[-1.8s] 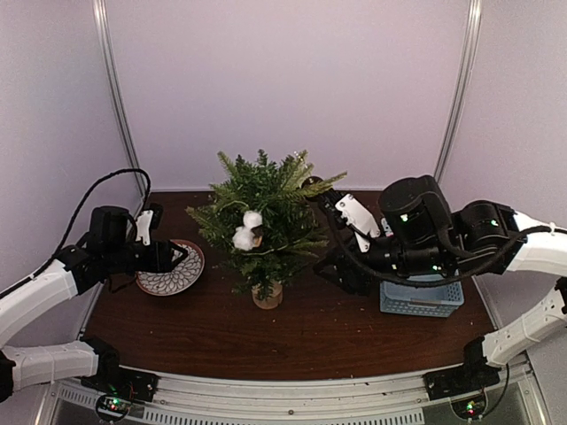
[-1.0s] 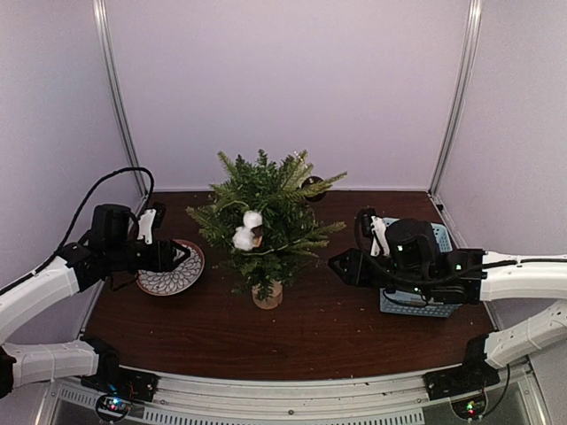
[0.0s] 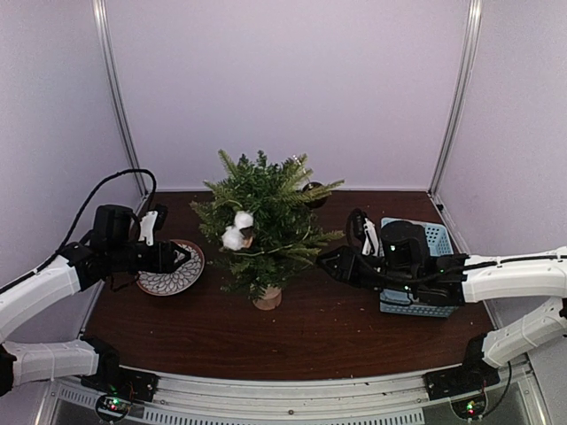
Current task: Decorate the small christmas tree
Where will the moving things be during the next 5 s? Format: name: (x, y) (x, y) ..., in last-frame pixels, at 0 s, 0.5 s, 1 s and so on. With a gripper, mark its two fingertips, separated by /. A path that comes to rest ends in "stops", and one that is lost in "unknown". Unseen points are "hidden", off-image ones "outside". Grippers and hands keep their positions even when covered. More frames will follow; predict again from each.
robot's left gripper: (177, 255)/(190, 256) (177, 255)/(190, 256) (178, 256)/(190, 257) (178, 256)/(191, 257) (180, 256)/(192, 258) (181, 255)/(193, 257) (181, 255)/(193, 257) (185, 255)/(195, 259) (188, 256)/(197, 262) (189, 257)/(197, 264) (186, 258)/(194, 266)
robot's right gripper: (318, 260)/(327, 265) (322, 256)/(334, 262) (313, 270)/(320, 274) (311, 269)/(317, 273) (317, 270)/(317, 270) (325, 255)/(325, 255) (326, 242)/(326, 242) (322, 232)/(322, 232) (307, 220)/(307, 221) (304, 211)/(305, 211) (302, 207)/(311, 211)

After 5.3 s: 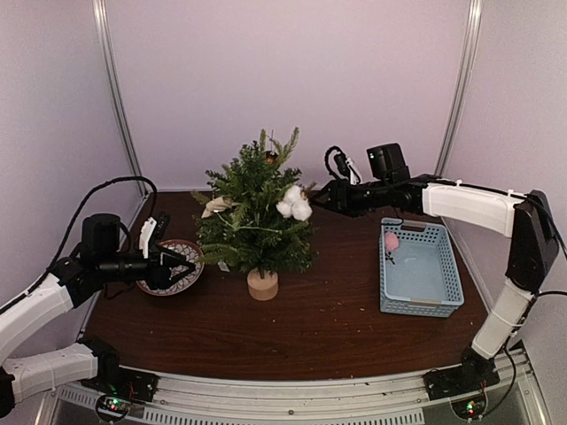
pink pom-pom ornament: (391, 241) (391, 241) (391, 241) (391, 241) (391, 241) (391, 241) (391, 241) (392, 238) (395, 210) (379, 152) (331, 113)
robot's left gripper: (185, 259)/(194, 267) (185, 259)/(194, 267) (184, 253)/(194, 261) (183, 247)/(194, 254) (180, 247)/(191, 255) (176, 246)/(187, 254) (173, 244)/(185, 252) (174, 246)/(186, 253) (169, 231)/(181, 238) (137, 191)/(148, 199) (144, 152)/(152, 161)
robot's right gripper: (313, 201)/(326, 206) (378, 195)/(395, 202) (396, 232)/(409, 234) (393, 238)/(406, 238) (395, 239)/(395, 239) (397, 230)/(405, 229) (391, 236)/(400, 235) (391, 236)/(393, 236) (408, 207)/(408, 207) (394, 137)/(395, 138) (330, 115)/(330, 115)

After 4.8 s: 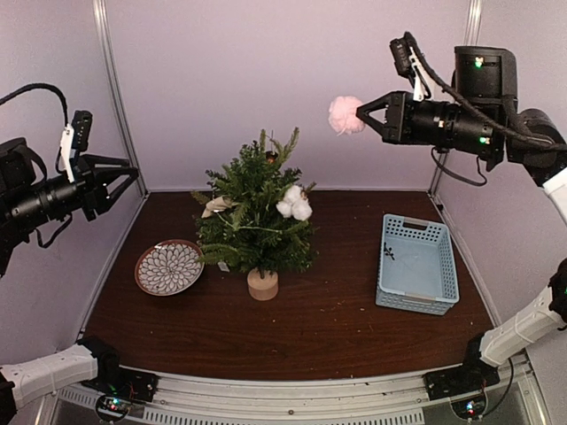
pink pom-pom ornament: (346, 115) (298, 110) (258, 105) (250, 107) (246, 117) (246, 121) (234, 127) (242, 146) (246, 156) (249, 166) (254, 174)
robot's left gripper: (131, 164)/(140, 172) (195, 146)/(202, 164) (226, 144)/(234, 162) (233, 129)/(242, 145) (246, 137)/(252, 147) (215, 129)/(215, 129) (199, 150)/(199, 150) (207, 166)/(207, 166) (207, 168)/(208, 168) (212, 176)/(212, 176) (213, 180)/(213, 180)
robot's right gripper: (360, 113)/(360, 113) (292, 113)/(292, 113) (268, 103)/(268, 103) (262, 104)/(262, 104) (256, 116)/(256, 116) (258, 118)/(258, 118) (244, 124)/(245, 124) (250, 144)/(250, 144) (253, 153)/(253, 153) (258, 159)/(259, 159) (261, 170)/(261, 170)

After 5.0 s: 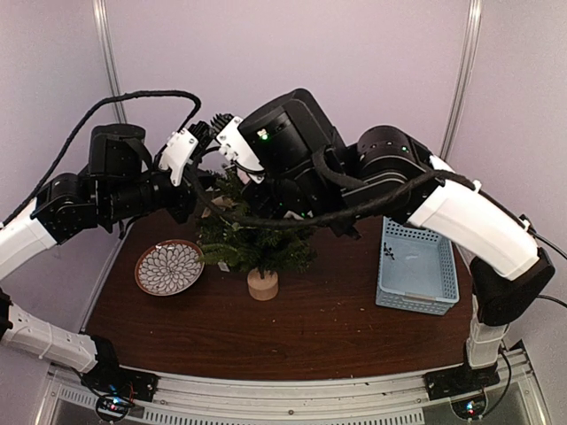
robot's left gripper: (213, 179)/(213, 179) (213, 183)/(213, 183) (222, 167)/(222, 167) (223, 173)/(223, 173) (224, 180)/(224, 180) (222, 182)/(224, 185) (197, 171)/(212, 192) (169, 180)/(192, 196) (162, 187)/(185, 193) (168, 191)/(190, 196) (167, 187)/(189, 191)
robot's right gripper: (261, 169)/(261, 169) (262, 174)/(262, 174) (259, 177)/(259, 176) (260, 178)/(260, 178) (264, 179)/(264, 179) (253, 191)/(271, 173) (245, 204)/(277, 170) (291, 183)/(330, 157) (395, 199)/(421, 195) (400, 242)/(415, 239) (390, 260)/(400, 258)

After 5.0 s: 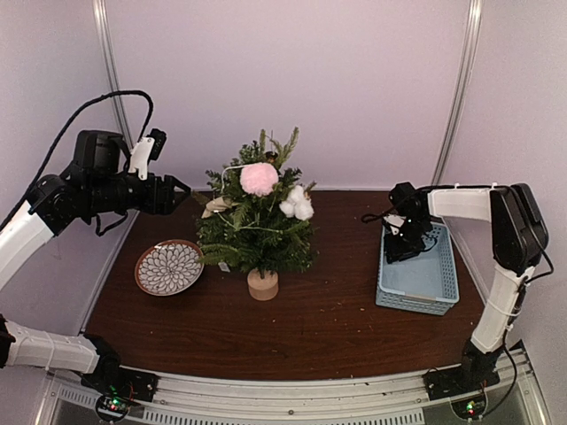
red berry sprig: hidden hidden hidden (388, 211) (354, 225) (300, 257) (273, 257) (267, 257) (265, 256) (258, 254) (229, 249)
robot's left gripper: (167, 187)/(189, 191) (166, 186)/(189, 190) (167, 183)/(190, 188) (169, 169)/(189, 176) (183, 174)/(190, 188) (221, 227)/(217, 253) (248, 233)/(246, 256) (259, 237)/(258, 250) (262, 247)/(261, 256) (251, 249)/(251, 250) (219, 245)/(219, 246)
robot's right gripper: (389, 262)/(400, 259) (392, 257)/(395, 256) (401, 248)/(401, 248) (392, 223)/(392, 223) (373, 242)/(373, 242) (313, 270)/(313, 269) (287, 266)/(287, 266) (281, 268)/(281, 267) (279, 265)/(279, 264) (279, 277)/(290, 250) (301, 272)/(324, 235)

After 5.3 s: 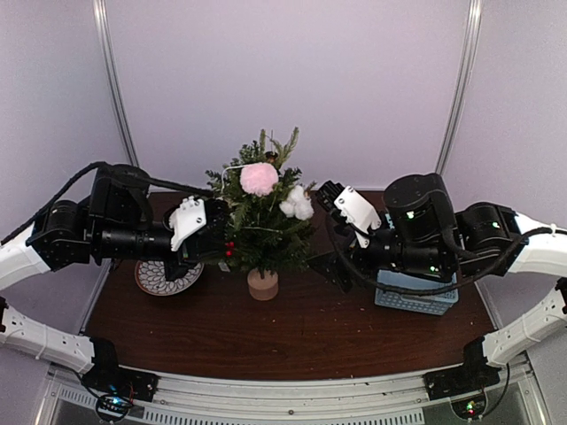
red berry sprig: (229, 249) (244, 248) (249, 250) (252, 253) (256, 254) (241, 251) (211, 246) (202, 221) (220, 221) (231, 223) (234, 225)
robot's left gripper: (226, 246)/(226, 247) (242, 245)/(242, 246) (247, 247)/(247, 247) (252, 249)/(252, 249) (257, 251)/(257, 252) (233, 240)/(233, 241) (202, 252)/(202, 252) (188, 205)/(188, 205) (217, 212)/(217, 212) (229, 221)/(229, 222) (230, 225)/(233, 230)

